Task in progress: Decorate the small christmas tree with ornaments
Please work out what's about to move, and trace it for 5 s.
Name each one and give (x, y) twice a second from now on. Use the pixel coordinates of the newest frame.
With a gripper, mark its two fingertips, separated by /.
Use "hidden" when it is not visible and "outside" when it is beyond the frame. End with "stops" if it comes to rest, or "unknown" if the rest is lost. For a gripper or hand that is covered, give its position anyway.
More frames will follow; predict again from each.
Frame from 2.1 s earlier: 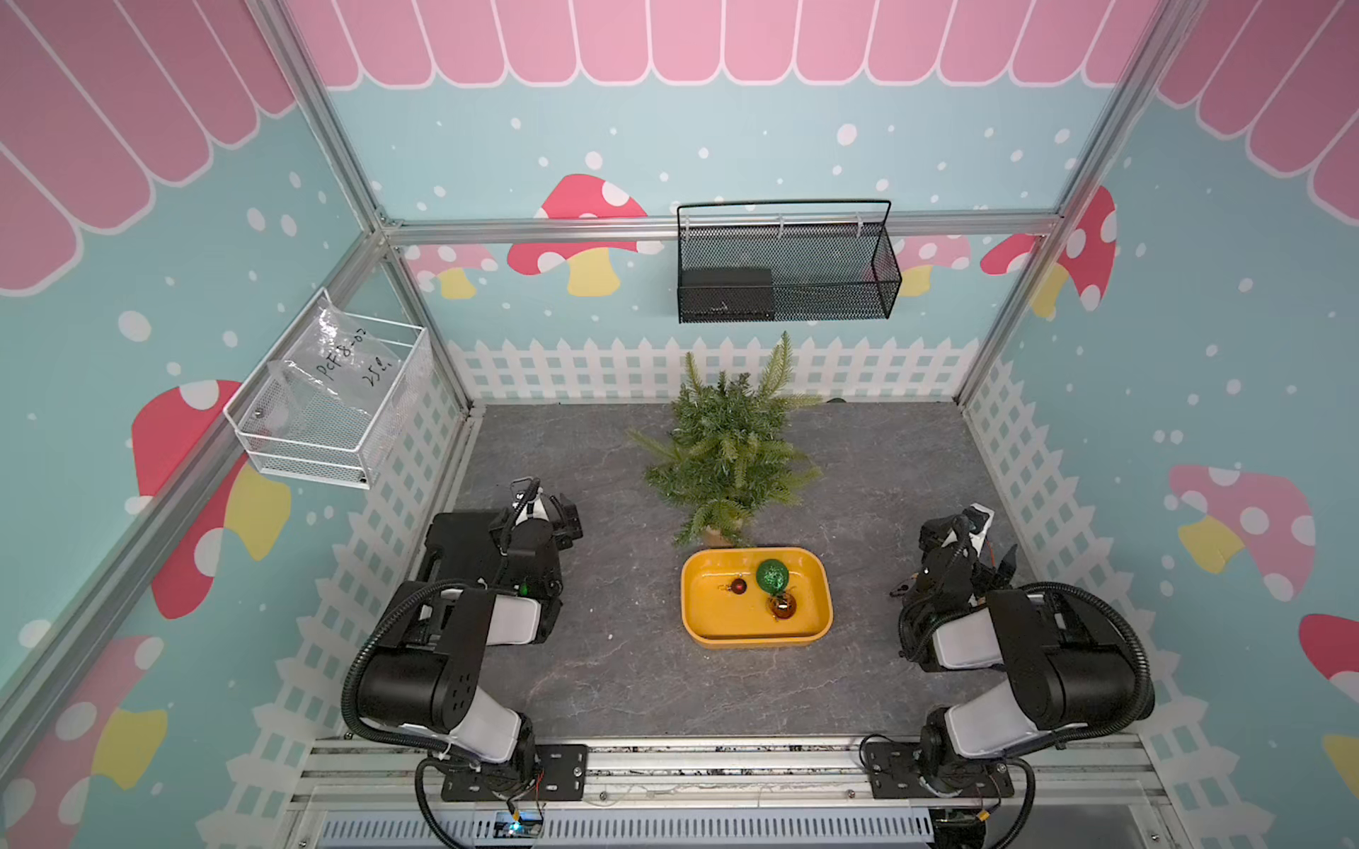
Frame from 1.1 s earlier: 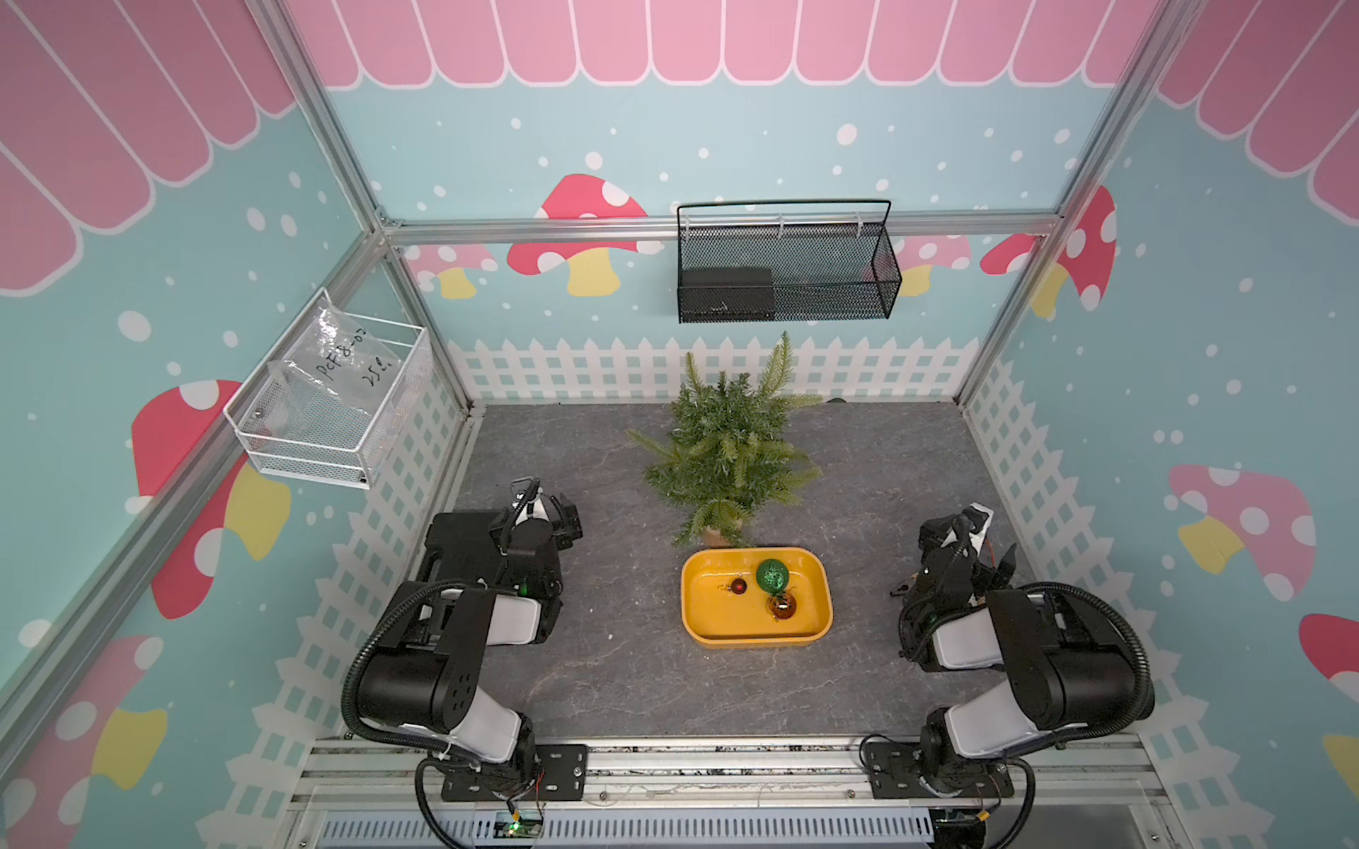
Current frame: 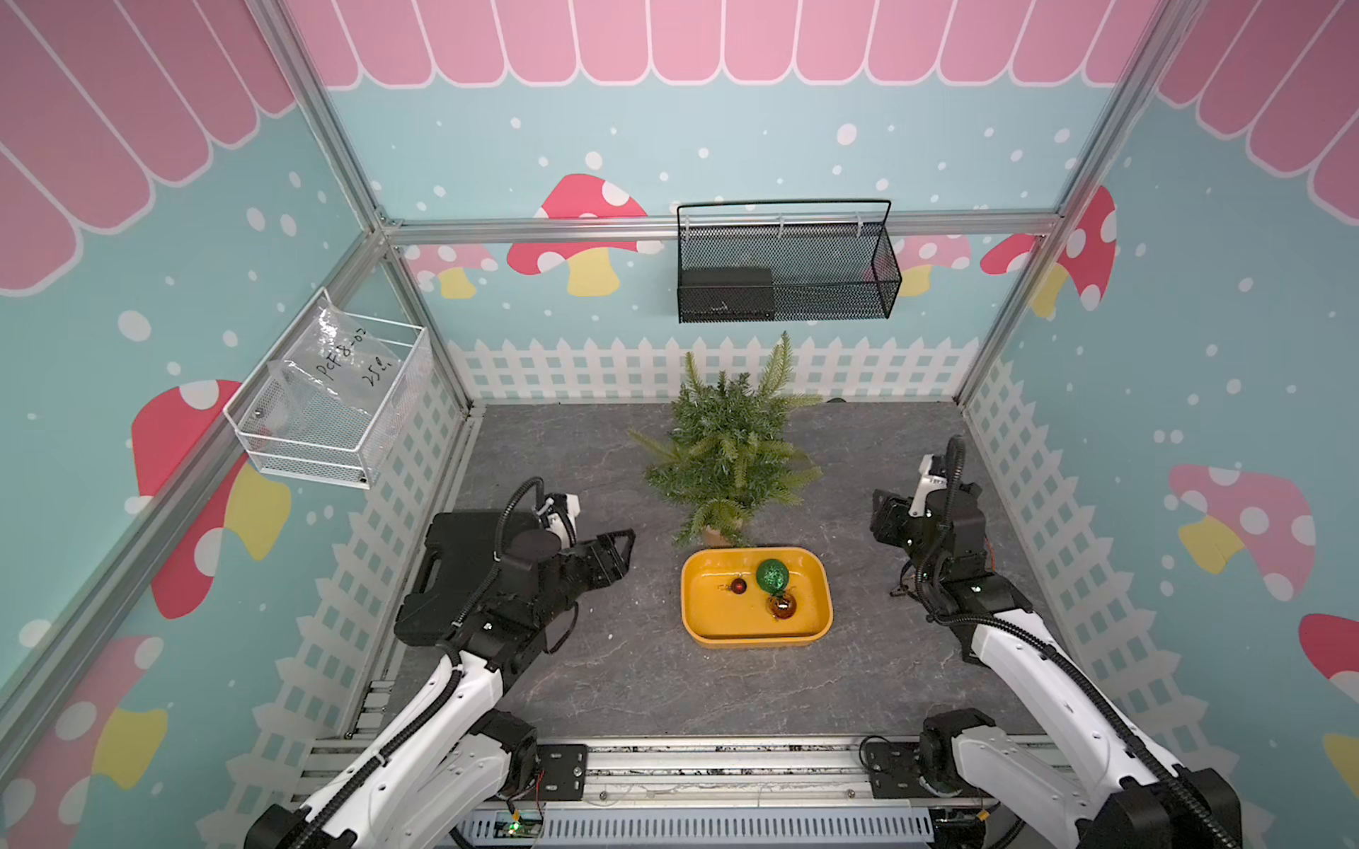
green glitter ball ornament: (771, 575) (771, 575) hidden hidden hidden hidden (790, 516) (794, 461) (780, 430) (769, 423) (775, 416)
left gripper: (633, 533)/(629, 556) (669, 591)/(663, 610) (671, 594)/(665, 613) (671, 594)/(665, 613) (671, 594)/(665, 613) (676, 575)/(670, 593) (688, 526)/(683, 541) (716, 487)/(714, 500) (743, 468)/(745, 478) (759, 470)/(759, 479) (756, 467)/(756, 475)
right gripper: (875, 495)/(879, 524) (784, 546)/(791, 576) (758, 563)/(767, 594) (758, 567)/(767, 594) (758, 567)/(769, 592) (769, 552)/(770, 575) (790, 517)/(774, 536) (799, 457)/(777, 478) (787, 427)/(762, 445) (777, 420)/(752, 437) (782, 414)/(757, 431)

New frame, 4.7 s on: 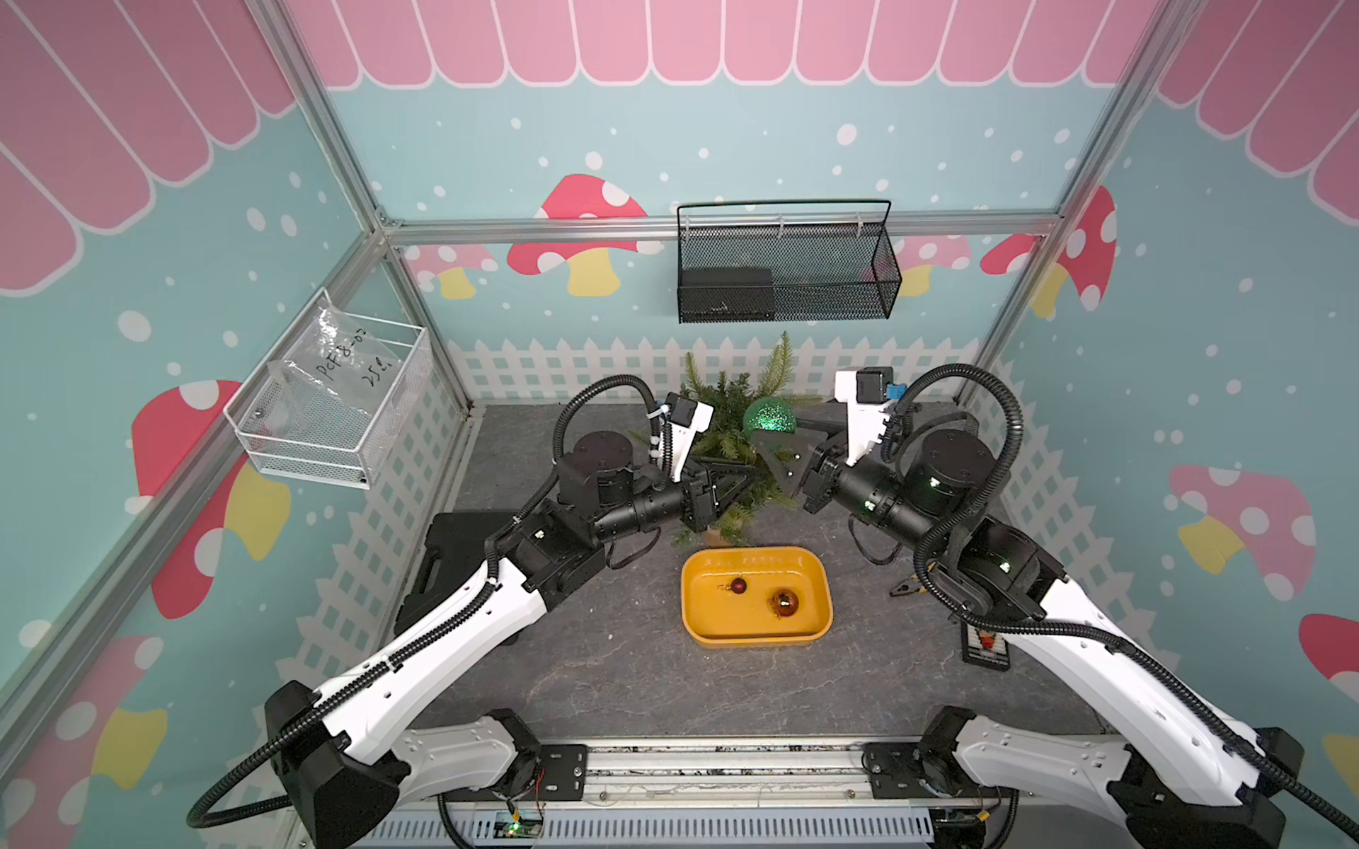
green glitter ball ornament: (769, 420) (779, 414) (776, 411) (779, 404) (775, 405) (772, 400) (779, 399) (793, 415) (792, 427) (789, 444) (769, 471)
right gripper: (777, 418)/(752, 435) (786, 412)/(760, 429) (782, 408)/(759, 425) (785, 404)/(762, 421) (782, 405)/(758, 420) (779, 400)/(757, 415) (786, 399)/(764, 413) (800, 412)/(778, 429) (799, 425)/(778, 442) (797, 439)/(776, 457) (799, 452)/(779, 475)

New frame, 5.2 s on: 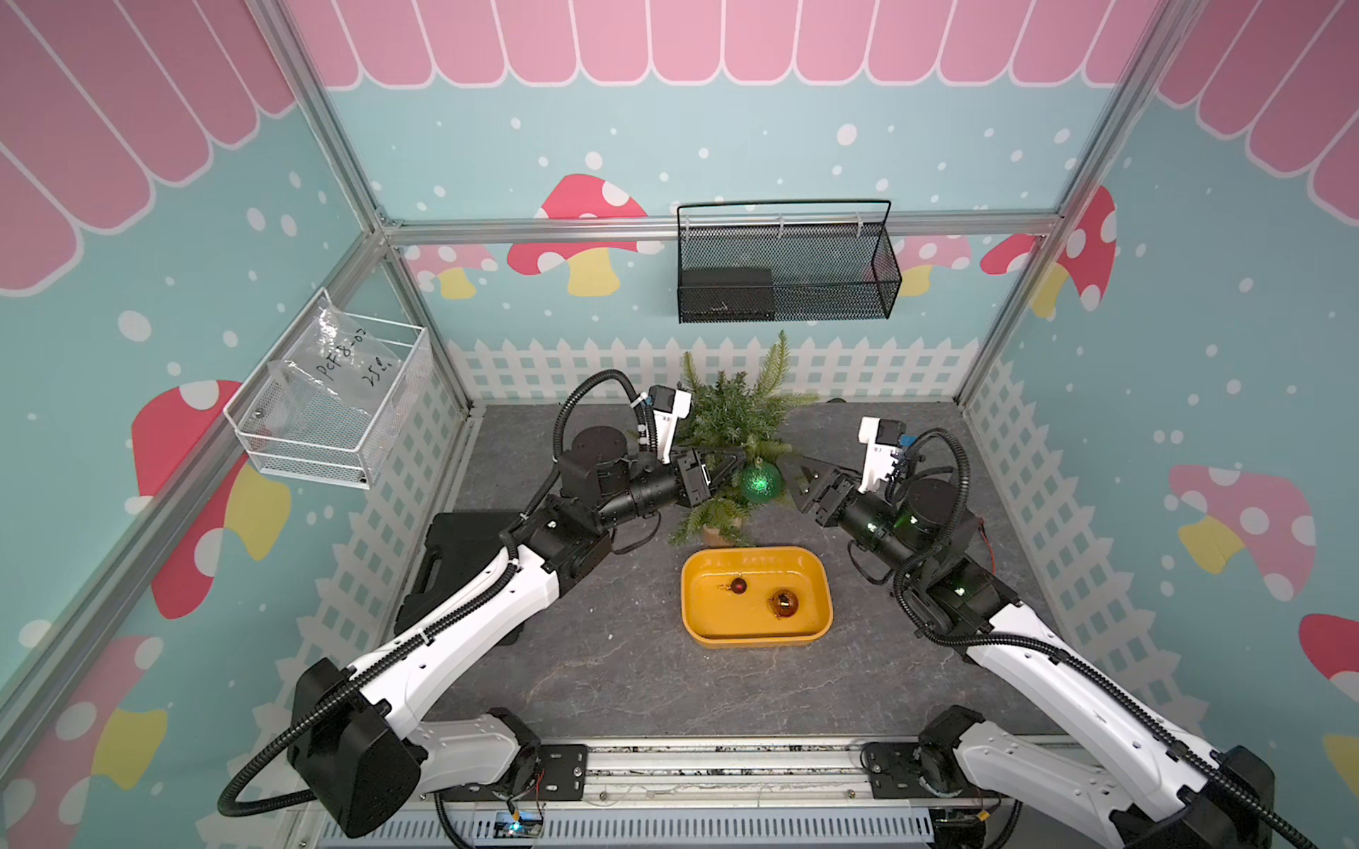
shiny copper ball ornament: (784, 605) (784, 605) (784, 605) (784, 605) hidden hidden hidden hidden (803, 548) (815, 484) (810, 430)
left gripper: (741, 452)/(743, 463) (726, 467)/(726, 480) (703, 514)/(699, 529) (692, 573)/(688, 586) (694, 584)/(692, 596) (694, 586)/(692, 599) (695, 586)/(692, 598) (696, 584)/(692, 596) (707, 535)/(705, 548) (724, 492)/(722, 505) (728, 435)/(728, 444)
right gripper: (801, 456)/(781, 482) (807, 471)/(790, 492) (815, 512)/(820, 537) (798, 573)/(803, 603) (775, 579)/(781, 611) (773, 588)/(781, 616) (773, 591)/(779, 615) (775, 584)/(779, 609) (801, 537)/(788, 554) (813, 475)/(798, 492) (810, 422)/(793, 437)

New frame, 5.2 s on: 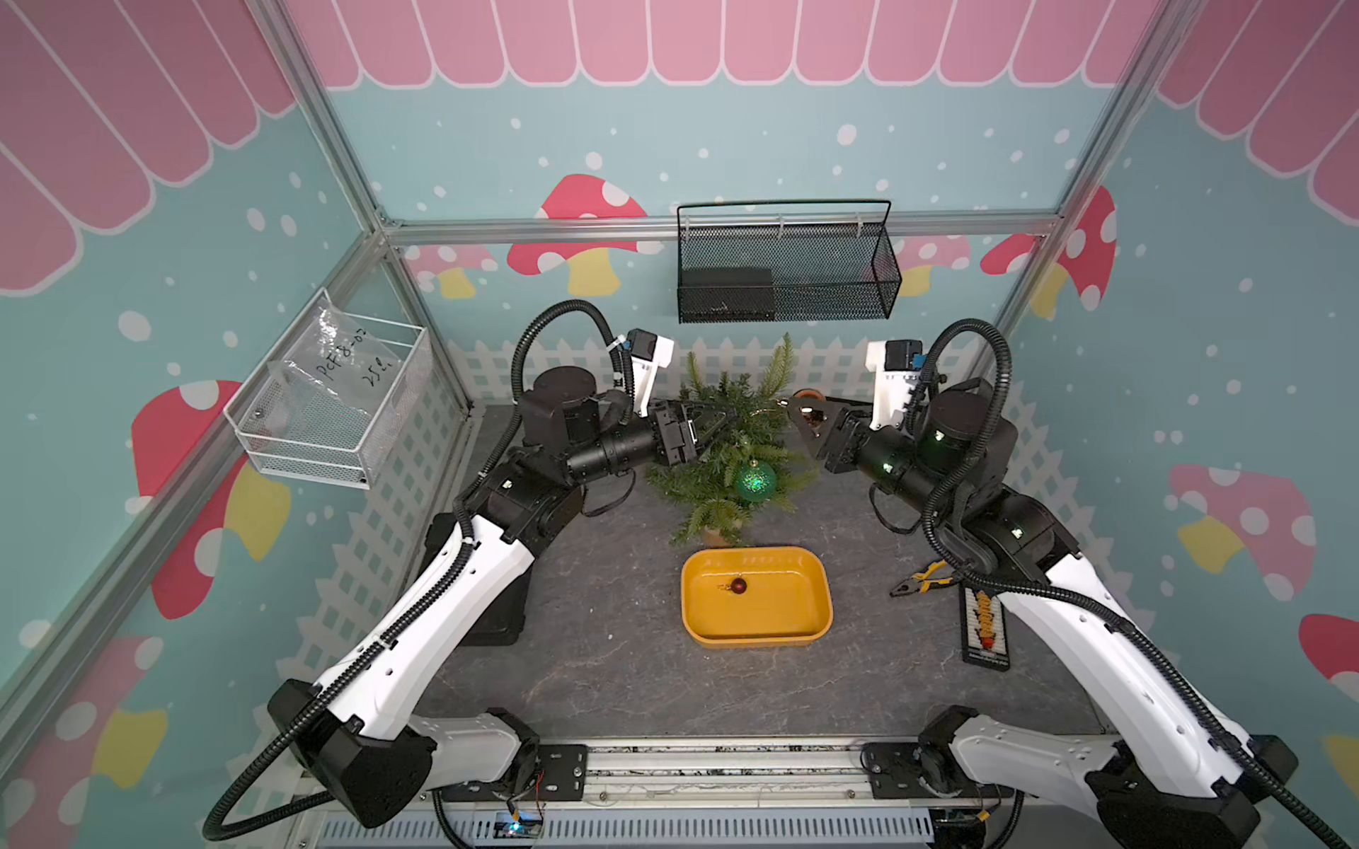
left gripper: (730, 408)/(730, 416) (744, 393)/(745, 401) (752, 380)/(754, 388) stops

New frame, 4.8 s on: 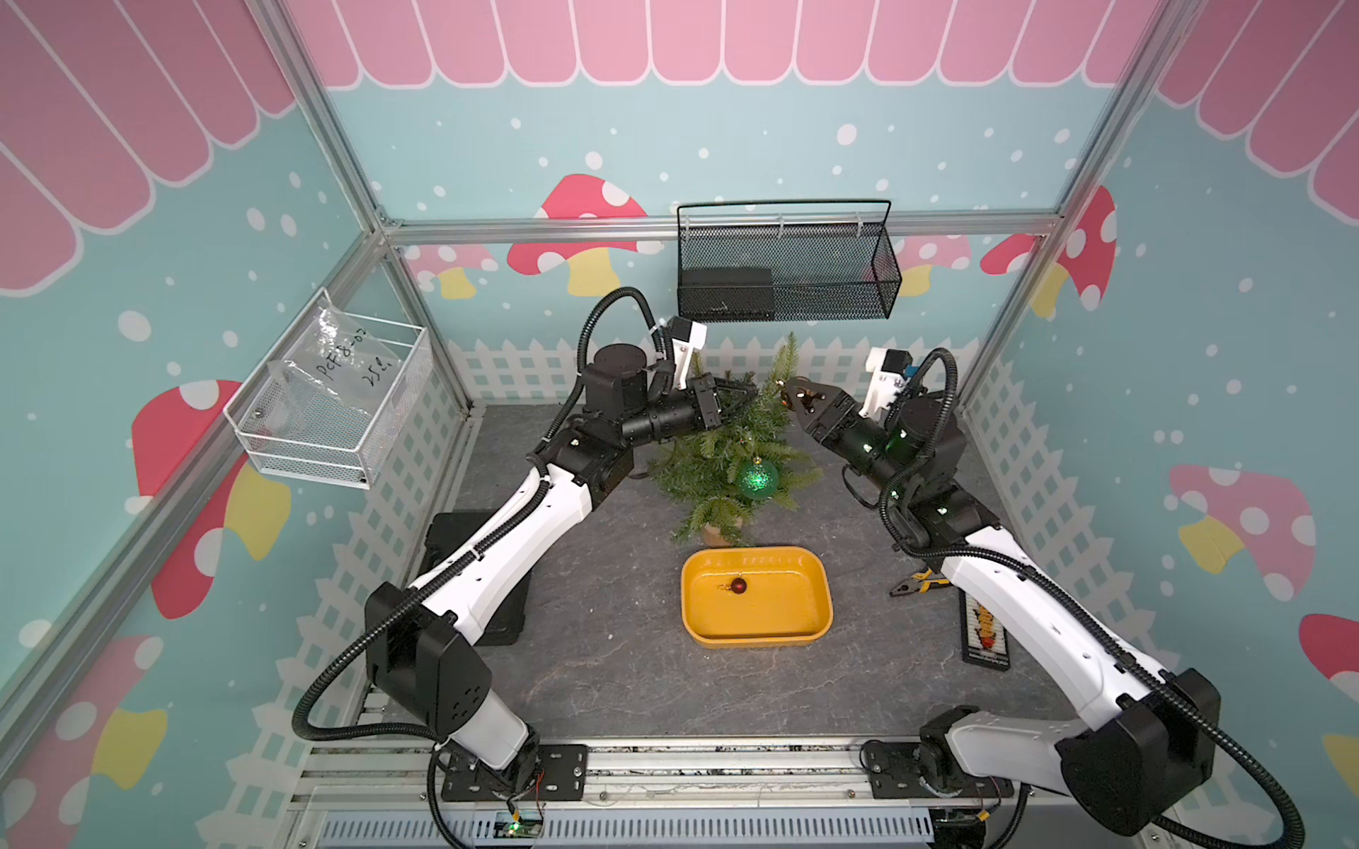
shiny copper ball ornament: (796, 393) (794, 399) (798, 405) (798, 409) (796, 417) (800, 421) (771, 435) stops
left gripper: (756, 386)/(758, 395) (758, 388)/(760, 397) (758, 389)/(760, 397) (756, 390)/(758, 399) (754, 391)/(756, 399) (754, 391)/(756, 399) (746, 396)/(748, 409) (729, 435)/(731, 447) (711, 473)/(713, 486) (754, 603)/(743, 622) (758, 590)/(743, 605)
right gripper: (801, 384)/(784, 399) (798, 391)/(781, 405) (803, 396)/(786, 411) (803, 400)/(786, 415) (801, 407)/(784, 424) (802, 409)/(785, 428) (803, 414)/(791, 445) (812, 445)/(809, 475) (822, 475)/(826, 505) (820, 556)/(832, 588) (822, 552)/(835, 584)

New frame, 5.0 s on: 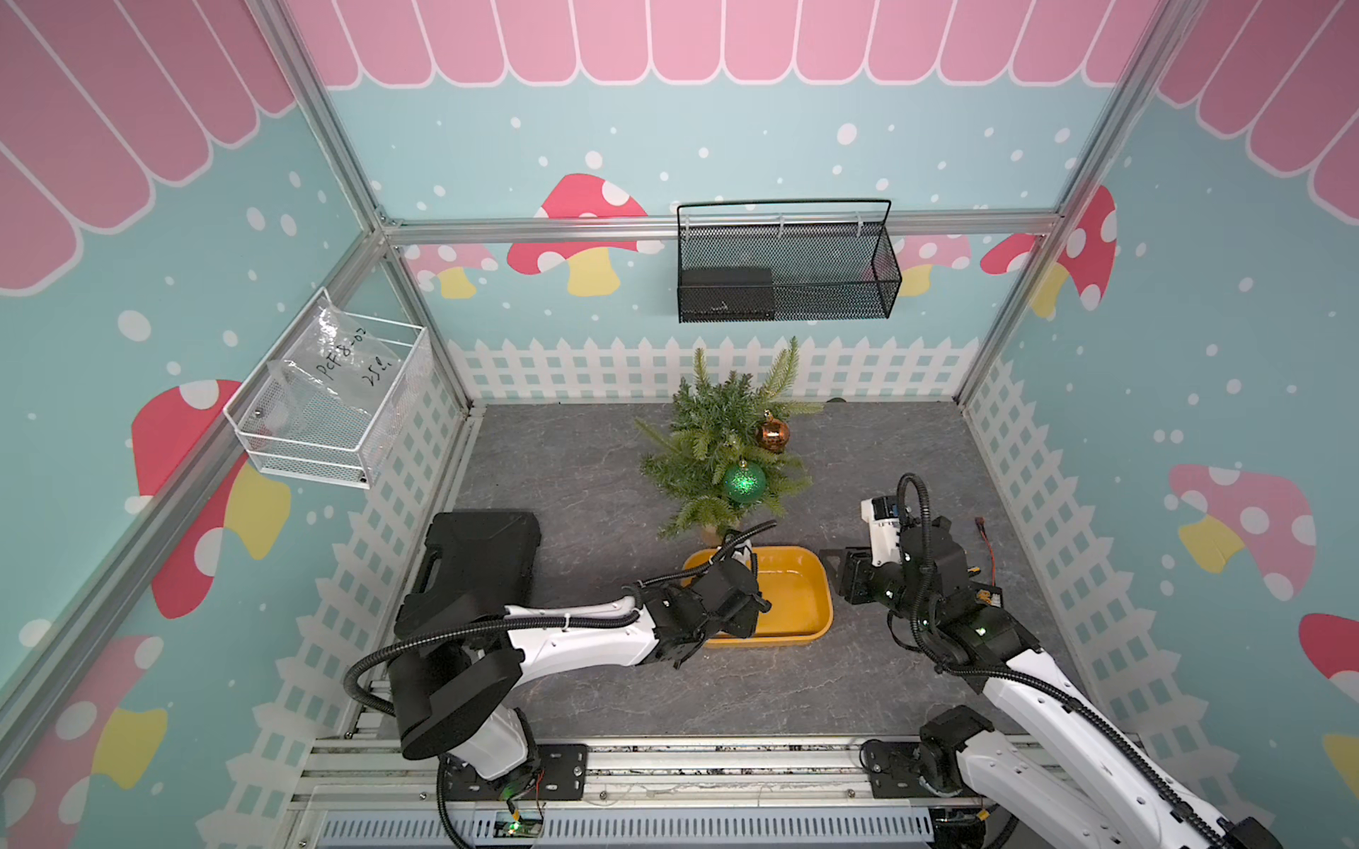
small dark red ball ornament: hidden hidden hidden hidden hidden hidden (712, 557) (735, 505) (750, 475) stops
left gripper: (758, 590)/(743, 605) (750, 580)/(731, 595) (748, 579)/(728, 592) (745, 579)/(730, 592) (747, 581)/(734, 594) (739, 586)/(732, 599) (714, 551)/(719, 563) (735, 499)/(741, 509) (752, 469)/(758, 478) stops
right gripper: (822, 552)/(835, 584) (822, 552)/(835, 584) (822, 552)/(835, 584) (822, 552)/(835, 584) (824, 554)/(835, 586) (823, 549)/(833, 581) (817, 521)/(824, 555) (823, 474)/(808, 492) (803, 462)/(787, 491) (804, 453)/(784, 487) (802, 438)/(784, 474)

